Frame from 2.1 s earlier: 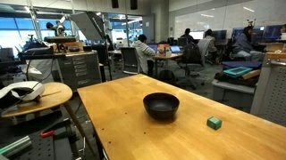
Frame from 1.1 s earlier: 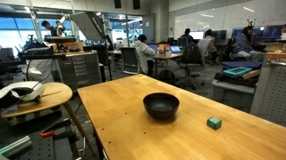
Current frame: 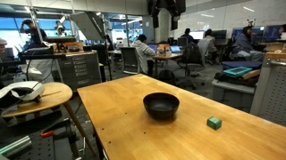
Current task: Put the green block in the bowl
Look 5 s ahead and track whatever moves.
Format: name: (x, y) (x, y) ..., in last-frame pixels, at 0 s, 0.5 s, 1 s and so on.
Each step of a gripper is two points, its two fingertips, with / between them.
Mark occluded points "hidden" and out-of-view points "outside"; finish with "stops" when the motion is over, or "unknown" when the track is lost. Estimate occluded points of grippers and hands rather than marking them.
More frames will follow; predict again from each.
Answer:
gripper: (175, 29)/(157, 28) (196, 34)/(177, 33) (213, 43)/(192, 41) (225, 57)/(203, 53) (223, 71)/(202, 65) (226, 85)/(205, 78) (227, 102)/(206, 92) (223, 110)/(203, 100) (222, 119)/(202, 107) (225, 124)/(203, 113) (229, 127)/(207, 115)

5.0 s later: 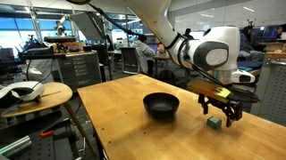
green block: (214, 123) (214, 123) (218, 118) (222, 112) (217, 98) (201, 95) (182, 98) (167, 102) (164, 105) (165, 109) (164, 111)
gripper: (229, 127)/(207, 115) (227, 129)/(211, 120) (226, 125)/(216, 119) (231, 115)/(220, 110) (226, 100)/(216, 96) (209, 97)/(200, 94) (188, 100)/(180, 97) (171, 104)/(164, 101) (170, 107)/(163, 104) (172, 109)/(162, 105) (177, 100)/(161, 94)

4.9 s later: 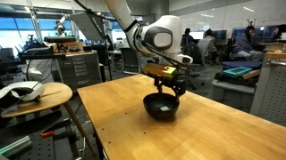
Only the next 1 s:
gripper: (177, 102)/(161, 96) (183, 84)/(167, 79) (185, 74)/(168, 69)

